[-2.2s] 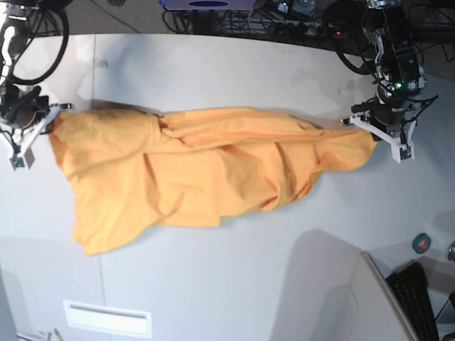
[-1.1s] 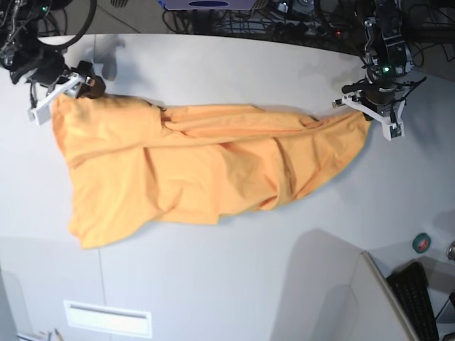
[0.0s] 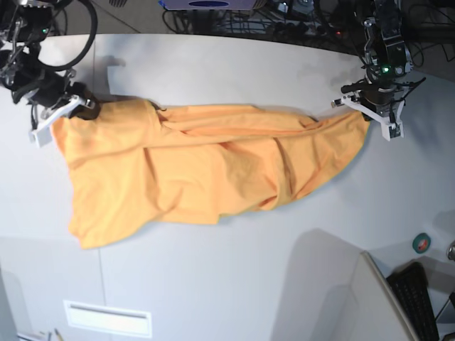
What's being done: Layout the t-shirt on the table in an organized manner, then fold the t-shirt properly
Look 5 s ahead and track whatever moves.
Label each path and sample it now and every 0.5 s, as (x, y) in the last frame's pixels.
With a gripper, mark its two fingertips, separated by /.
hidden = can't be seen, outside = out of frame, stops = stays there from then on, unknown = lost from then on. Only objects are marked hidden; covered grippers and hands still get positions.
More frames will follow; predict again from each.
orange t-shirt: (189, 162) (174, 206) (158, 251) (152, 244) (155, 194) (154, 193) stops
robot's left gripper: (367, 119)/(366, 119) (342, 177)/(340, 177) (324, 332)/(323, 332) (316, 248)/(315, 248) (299, 137)/(298, 137) (337, 121)/(305, 126) (271, 165)/(271, 165) (287, 165)/(287, 165) (314, 167)/(314, 167) (356, 148)/(356, 148) (336, 132)/(305, 146)
robot's right gripper: (91, 120)/(90, 119) (70, 184)/(69, 183) (10, 320)/(9, 319) outside (48, 123)/(46, 123) (50, 116)/(36, 112) (66, 150)/(66, 150) (81, 147)/(81, 147) (78, 148)/(78, 148) (26, 159)/(26, 159) (20, 155)/(9, 147)

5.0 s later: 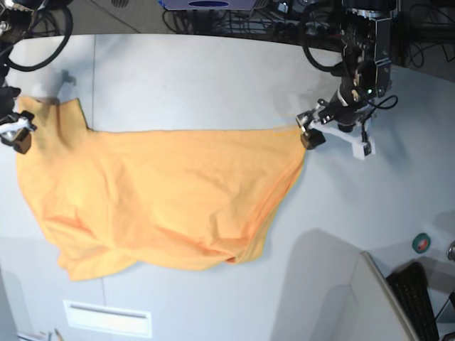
orange t-shirt: (151, 193) (151, 193) (157, 190) (168, 186) (170, 188) (166, 193) (162, 211) (153, 279) (70, 303) (124, 280) (149, 231)
robot's left gripper: (336, 132)/(305, 146) (307, 146)/(288, 152) (303, 148)/(303, 148) (322, 161)/(321, 161) (321, 158)/(321, 158) (321, 156)/(320, 156) (310, 241)/(310, 241) outside outside (300, 194)/(299, 194) (318, 146)/(318, 146)
robot's right gripper: (20, 155)/(9, 147) (12, 144)/(3, 136) (15, 145)/(8, 136) (22, 125)/(15, 116) (56, 139)/(46, 133) (49, 135)/(48, 135) (5, 218)/(5, 218) outside outside (15, 170)/(14, 170) (22, 134)/(21, 133)

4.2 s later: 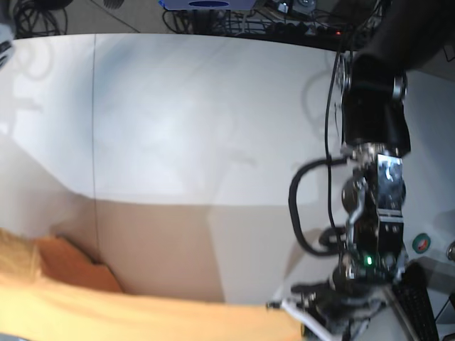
orange t-shirt: (107, 313) (132, 264) (158, 215) (170, 192) (170, 192) (170, 189) (171, 186) (171, 185) (171, 184) (174, 176) (179, 190)
robot's left gripper: outside (308, 177)/(307, 177) (329, 133)/(328, 133) (329, 122)/(328, 122) (329, 123)/(329, 123) (330, 124)/(329, 124) (334, 125)/(333, 125) (337, 126)/(336, 126) (337, 126)/(336, 126) (353, 121)/(353, 121) (358, 158)/(357, 159)
robot's right gripper: outside (24, 150)/(24, 149) (25, 115)/(25, 114) (30, 113)/(18, 109) (72, 85)/(72, 85) (110, 64)/(110, 64) (45, 102)/(45, 102) (48, 77)/(34, 72) (59, 78)/(54, 77) (47, 68)/(47, 68) (35, 136)/(35, 136)

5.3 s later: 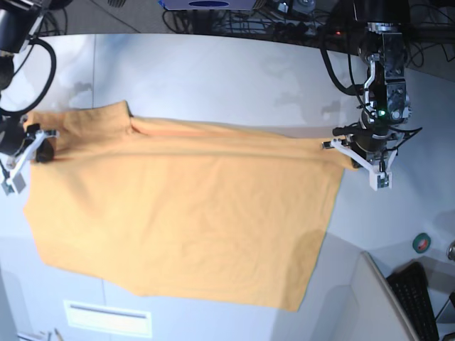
orange t-shirt: (181, 202) (180, 210) (179, 215) stops
robot's left gripper: (356, 165)/(356, 165) (343, 196)/(342, 196) (342, 213)/(342, 213) (342, 213)/(342, 213) (359, 229)/(322, 239) (349, 176)/(334, 183) (371, 144)/(342, 164) (371, 141)/(342, 162) (367, 143)/(339, 164) (367, 154)/(344, 174) (351, 173)/(336, 183)
robot's right gripper: (49, 162)/(49, 162) (53, 176)/(52, 176) (57, 205)/(56, 205) (62, 208)/(61, 208) (50, 215)/(36, 209) (28, 167)/(14, 158) (33, 134)/(24, 120) (37, 143)/(36, 128) (37, 150)/(36, 135) (41, 138)/(41, 137) (41, 138)/(41, 137)

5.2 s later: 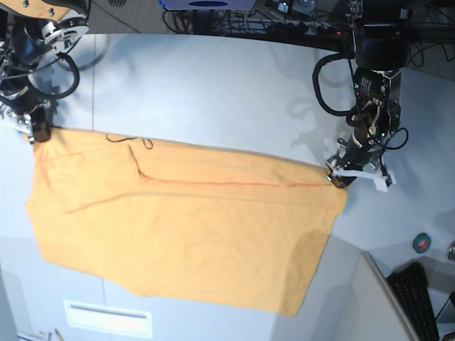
orange t-shirt: (179, 217) (179, 217) (175, 210) (165, 238) (168, 224) (173, 185) (183, 151) (183, 142) stops
robot's left gripper: (351, 171)/(338, 183) (342, 175)/(338, 178) (331, 174)/(330, 175) (329, 259)/(328, 260) (328, 209)/(327, 210) (332, 141)/(331, 142) (349, 93)/(348, 94) (350, 89)/(349, 89) (364, 84)/(345, 95) (341, 144)/(341, 144) (334, 139)/(334, 139)
robot's right gripper: (41, 137)/(41, 136) (41, 137)/(41, 136) (36, 133)/(36, 132) (2, 198)/(2, 197) outside (18, 111)/(17, 110) (28, 76)/(27, 76) (28, 67)/(27, 66) (20, 77)/(16, 70) outside (27, 189)/(15, 180)

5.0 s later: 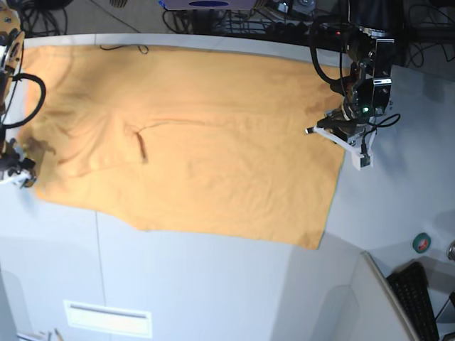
orange t-shirt: (183, 140) (187, 140) (188, 140) (188, 141) (198, 139) (201, 137) (202, 136) (202, 136) (201, 137) (197, 140) (193, 142)
robot's left gripper: (334, 139)/(334, 139) (340, 140)/(340, 140) (336, 147)/(336, 147) (335, 144)/(335, 144) (335, 145)/(335, 145) (338, 147)/(338, 147) (339, 144)/(339, 144) (341, 140)/(341, 140) (359, 139)/(359, 139) stops
robot's right gripper: (27, 189)/(15, 180) (34, 186)/(20, 174) (40, 179)/(39, 179) (47, 184)/(46, 183) (74, 142)/(73, 142) (96, 118)/(83, 116) (67, 185)/(56, 179) (92, 196)/(79, 192) (85, 195)/(85, 195) (78, 230)/(77, 230) (52, 253)/(51, 252)

